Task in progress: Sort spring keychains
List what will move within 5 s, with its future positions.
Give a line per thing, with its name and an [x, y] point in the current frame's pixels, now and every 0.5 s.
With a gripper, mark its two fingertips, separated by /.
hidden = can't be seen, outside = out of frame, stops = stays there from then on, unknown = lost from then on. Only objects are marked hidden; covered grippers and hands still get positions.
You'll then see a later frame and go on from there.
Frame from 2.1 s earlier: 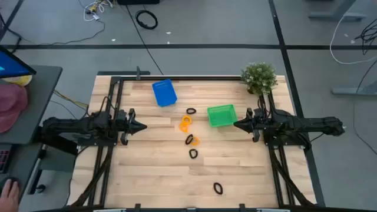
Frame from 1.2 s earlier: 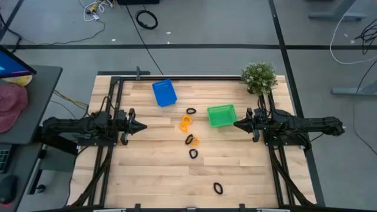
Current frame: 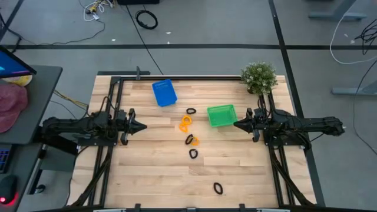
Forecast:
robot's left gripper: [147, 127]/[147, 128] [107, 92]/[107, 92] [142, 92]/[142, 93] [148, 82]/[148, 82] [163, 93]/[163, 93] [166, 104]/[166, 104] [165, 112]/[165, 112] [161, 117]/[161, 117] [159, 122]/[159, 122] [158, 127]/[158, 127] [156, 129]/[156, 129]
robot's right gripper: [234, 125]/[233, 124] [234, 125]/[233, 124] [236, 118]/[235, 117] [267, 82]/[266, 82] [231, 94]/[231, 92] [218, 109]/[218, 108] [198, 110]/[199, 108] [192, 102]/[193, 101] [192, 103]/[194, 101] [190, 111]/[193, 104] [192, 117]/[192, 109]

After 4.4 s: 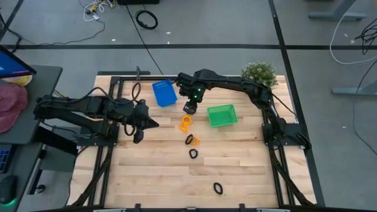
black spring keychain: [191, 111] hidden hidden hidden hidden [191, 109] [204, 108] [217, 107] [225, 107] [227, 108] [227, 111]
robot's right gripper: [191, 110]/[194, 104] [192, 116]/[192, 108] [193, 119]/[192, 111] [195, 119]/[194, 113] [194, 115]/[194, 114] [195, 110]/[195, 110] [199, 111]/[199, 110] [210, 108]/[210, 108] [236, 111]/[236, 111] [225, 111]/[226, 111] [225, 113]/[225, 113]

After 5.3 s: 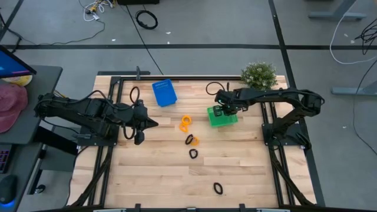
robot's right gripper: [226, 112]/[226, 112] [225, 114]/[226, 114] [222, 116]/[229, 114] [220, 104]/[229, 100] [224, 131]/[226, 126] [236, 164]/[236, 157] [227, 178]/[224, 171] [218, 182]/[216, 176] [218, 188]/[217, 182] [218, 188]/[217, 182] [218, 184]/[218, 184]

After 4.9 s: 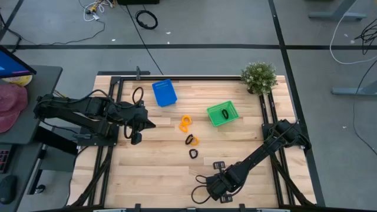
black spring keychain: hidden hidden hidden [209, 121] [211, 111] [213, 106] [215, 109] [216, 112] [218, 111] [217, 114] [217, 116]
robot's right gripper: [218, 184]/[218, 183] [225, 182]/[225, 182] [225, 163]/[225, 162] [212, 126]/[212, 126] [214, 105]/[214, 105] [217, 99]/[217, 99] [214, 106]/[214, 105] [220, 111]/[220, 111] [222, 110]/[222, 110] [220, 112]/[220, 112] [219, 114]/[222, 113]

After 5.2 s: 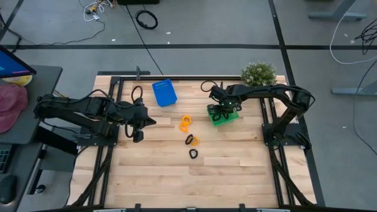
robot's right gripper: [217, 114]/[223, 113] [220, 117]/[225, 117] [234, 135]/[234, 135] [236, 139]/[237, 139] [234, 140]/[234, 140] [210, 142]/[210, 142] [204, 150]/[200, 144] [200, 156]/[194, 150] [198, 157]/[193, 152] [199, 156]/[195, 152] [196, 152]/[196, 151]

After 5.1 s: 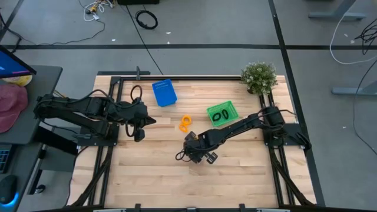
black spring keychain: hidden hidden hidden hidden hidden [219, 103] [219, 113] stops
robot's right gripper: [197, 150]/[196, 149] [207, 139]/[207, 139] [207, 138]/[207, 137] [213, 125]/[213, 124] [218, 106]/[218, 106] [222, 107]/[223, 106] [218, 114]/[218, 114] [218, 114]/[219, 114] [215, 116]/[220, 113] [225, 112]/[232, 110] [233, 118]/[237, 116]

